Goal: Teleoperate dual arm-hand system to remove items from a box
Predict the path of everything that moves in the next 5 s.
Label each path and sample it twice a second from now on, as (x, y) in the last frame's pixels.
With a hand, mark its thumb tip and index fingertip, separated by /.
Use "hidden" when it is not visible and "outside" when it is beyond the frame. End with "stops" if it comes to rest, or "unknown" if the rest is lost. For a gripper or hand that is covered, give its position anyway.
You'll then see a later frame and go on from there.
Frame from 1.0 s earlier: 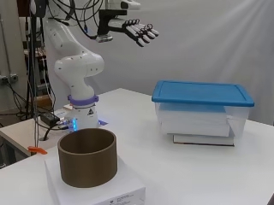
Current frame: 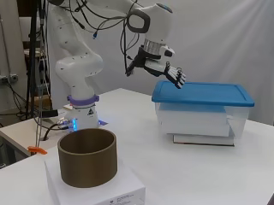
blue plastic lid: (202, 93) (202, 93) (202, 93) (226, 93) (250, 94) (265, 94) hidden hidden hidden hidden hidden
red and white snack packet: hidden hidden hidden hidden hidden (185, 100) (185, 100) (185, 100) (185, 100) (182, 100) (167, 75)
robot hand: (168, 77)/(185, 79) (163, 76)/(192, 80) (138, 84)/(169, 85) (153, 75)/(177, 71) (169, 66)/(185, 58) (177, 56)/(194, 46) (178, 59)/(203, 55) (183, 84)/(210, 89) (179, 94)/(207, 101) (175, 99)/(183, 97) (159, 75)/(170, 73)

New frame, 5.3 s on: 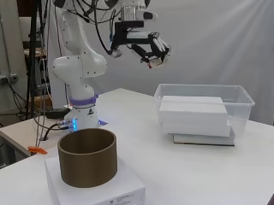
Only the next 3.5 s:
red and white snack packet: (158, 61) (115, 75) (92, 93) (95, 115) (107, 137) (102, 147) (100, 151) (100, 151)
robot hand: (149, 61)/(162, 59) (104, 72)/(116, 75) (81, 90)/(90, 93) (86, 112)/(95, 117) (107, 120)/(118, 125) (139, 67)/(156, 68) (149, 34)/(166, 32) (145, 23)/(163, 20)

